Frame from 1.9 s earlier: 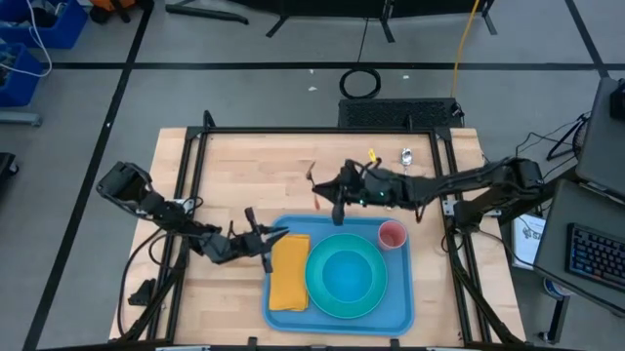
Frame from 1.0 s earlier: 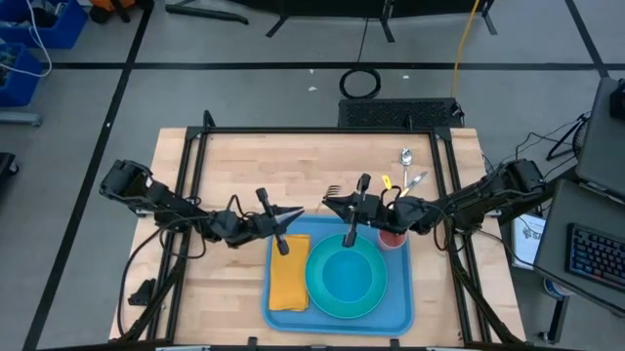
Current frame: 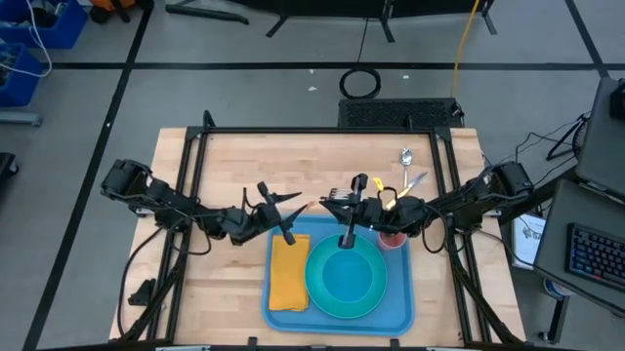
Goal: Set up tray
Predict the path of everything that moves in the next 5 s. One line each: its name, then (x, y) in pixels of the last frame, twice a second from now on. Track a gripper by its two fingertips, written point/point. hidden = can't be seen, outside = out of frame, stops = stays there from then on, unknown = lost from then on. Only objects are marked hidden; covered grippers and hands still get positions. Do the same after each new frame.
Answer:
fork with orange handle: (321, 199) (311, 194) (311, 194) (311, 194) (312, 195) (312, 196) (313, 198) (309, 195) (304, 192) (287, 198) (282, 214)
robot's left gripper: (302, 194)/(308, 205) (301, 193)/(307, 204) (299, 191)/(305, 201) (301, 194)/(303, 199) (304, 201)/(304, 201) (305, 203)/(305, 203) (304, 201)/(304, 201) (302, 197)/(302, 197) (299, 200)/(299, 200) (292, 220)/(292, 220) (283, 242)/(283, 242)
robot's right gripper: (321, 199)/(321, 199) (311, 195)/(311, 195) (311, 192)/(311, 192) (311, 193)/(311, 193) (310, 194)/(310, 194) (309, 195)/(310, 195) (308, 198)/(310, 193) (307, 207)/(311, 195) (315, 225)/(321, 212) (325, 226)/(332, 214) (330, 233)/(337, 222)

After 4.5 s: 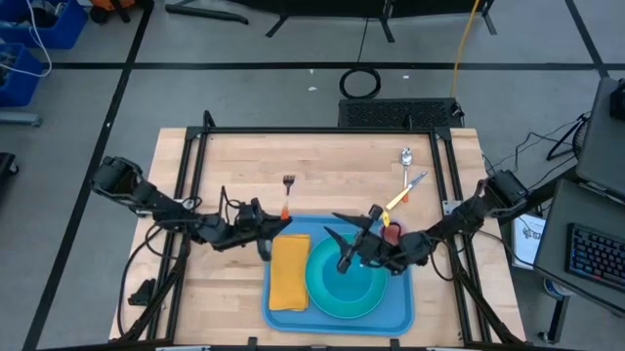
fork with orange handle: (287, 198) (282, 214) (277, 229) (274, 244) (277, 257) (280, 270) (282, 276) stops
robot's left gripper: (292, 220)/(292, 220) (283, 242)/(283, 242) (271, 257)/(271, 258) (278, 278)/(278, 278) (279, 295)/(279, 295) (283, 307)/(284, 307) stops
robot's right gripper: (325, 226)/(332, 214) (330, 233)/(337, 222) (334, 232)/(341, 221) (333, 234)/(340, 223) (333, 238)/(338, 226) (330, 238)/(328, 226) (309, 237)/(308, 228) (297, 251)/(294, 241) (292, 249)/(290, 239) (288, 254)/(285, 243) (287, 253)/(284, 243)

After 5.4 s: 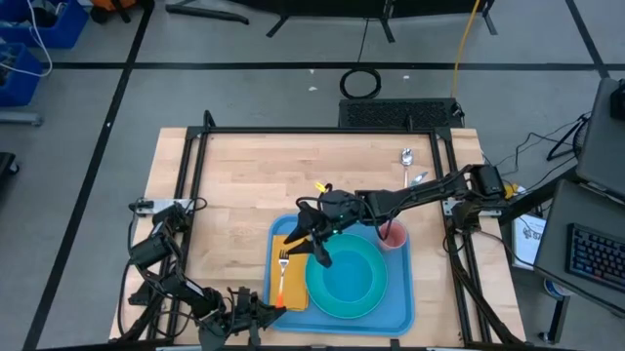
robot's left gripper: (285, 309)/(285, 309) (285, 308)/(285, 309) (285, 309)/(285, 311) (280, 319)/(280, 319) (267, 317)/(267, 317) stops
robot's right gripper: (286, 252)/(284, 244) (285, 249)/(285, 248) (285, 245)/(285, 245) (283, 240)/(283, 240) (279, 245)/(279, 245) (278, 241)/(278, 241) stops

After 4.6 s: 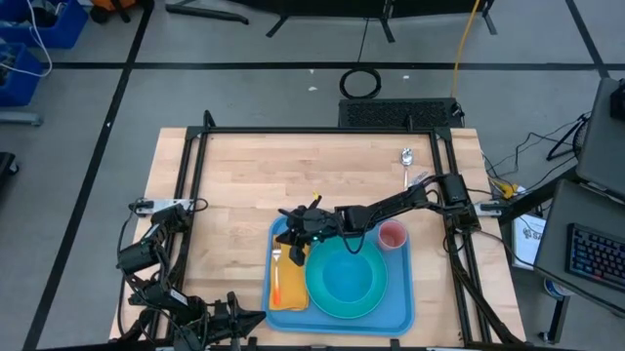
robot's left gripper: (264, 314)/(265, 316) (264, 315)/(265, 316) (264, 315)/(265, 316) (264, 315)/(265, 317) (264, 315)/(265, 316) (264, 315)/(265, 316) (264, 315)/(265, 317) (265, 317)/(265, 317) (268, 314)/(268, 317) (279, 300)/(279, 302) (293, 288)/(294, 290)
robot's right gripper: (276, 240)/(276, 240) (276, 238)/(276, 238) (277, 236)/(277, 236) (278, 237)/(278, 237) (279, 237)/(279, 237) (279, 238)/(279, 236) (273, 240)/(275, 234) (276, 254)/(275, 248) (321, 226)/(321, 224) (356, 212)/(356, 212) (374, 182)/(374, 182)

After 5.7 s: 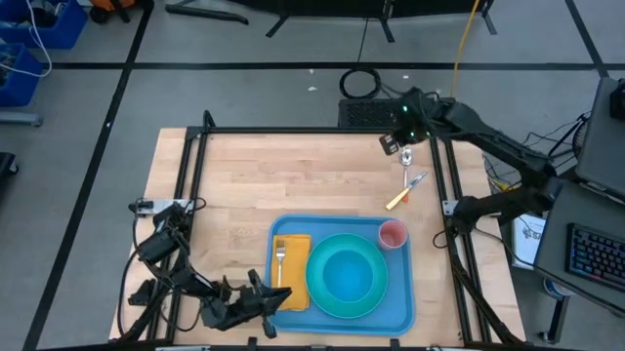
spoon with orange handle: (406, 175) (406, 175) (406, 175) (406, 175) (406, 175) (406, 175) (410, 175) (405, 173) (397, 169) (389, 165) (379, 163)
knife with cream handle: (406, 191) (406, 191) (406, 191) (406, 191) (406, 191) (406, 191) (409, 192) (406, 191) (401, 194) (396, 197) (393, 200)
robot's left gripper: (291, 289)/(291, 291) (275, 286)/(277, 288) (270, 288)/(271, 290) stops
robot's right gripper: (392, 136)/(392, 136) (393, 147)/(399, 145) (404, 163)/(412, 161) (403, 167)/(412, 165) (402, 167)/(411, 166) (403, 167)/(411, 166) (407, 166)/(407, 166) (401, 163)/(401, 163) (396, 156)/(396, 156) (389, 147)/(389, 147) (375, 150)/(375, 150)

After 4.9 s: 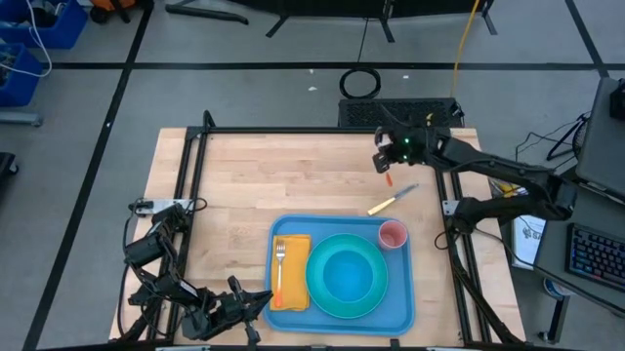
spoon with orange handle: (383, 162) (362, 170) (341, 186) (323, 229) (319, 237) (320, 240) (321, 243) (321, 246) (321, 248) (320, 252) (319, 263)
robot's left gripper: (272, 292)/(272, 294) (272, 292)/(273, 294) (277, 289)/(278, 291) (284, 282)/(286, 284) (297, 265)/(299, 267) (301, 254)/(308, 260) (307, 250)/(315, 257) (311, 250)/(318, 256) (311, 251)/(317, 257) (311, 251)/(311, 252) (309, 257)/(309, 258)
robot's right gripper: (379, 148)/(379, 148) (357, 155)/(357, 155) (338, 180)/(338, 180) (321, 222)/(321, 222) (316, 233)/(316, 233) (321, 241)/(321, 241) (324, 246)/(324, 246) (320, 243)/(320, 243) (320, 244)/(320, 244) (319, 245)/(319, 245) (318, 257)/(318, 255)

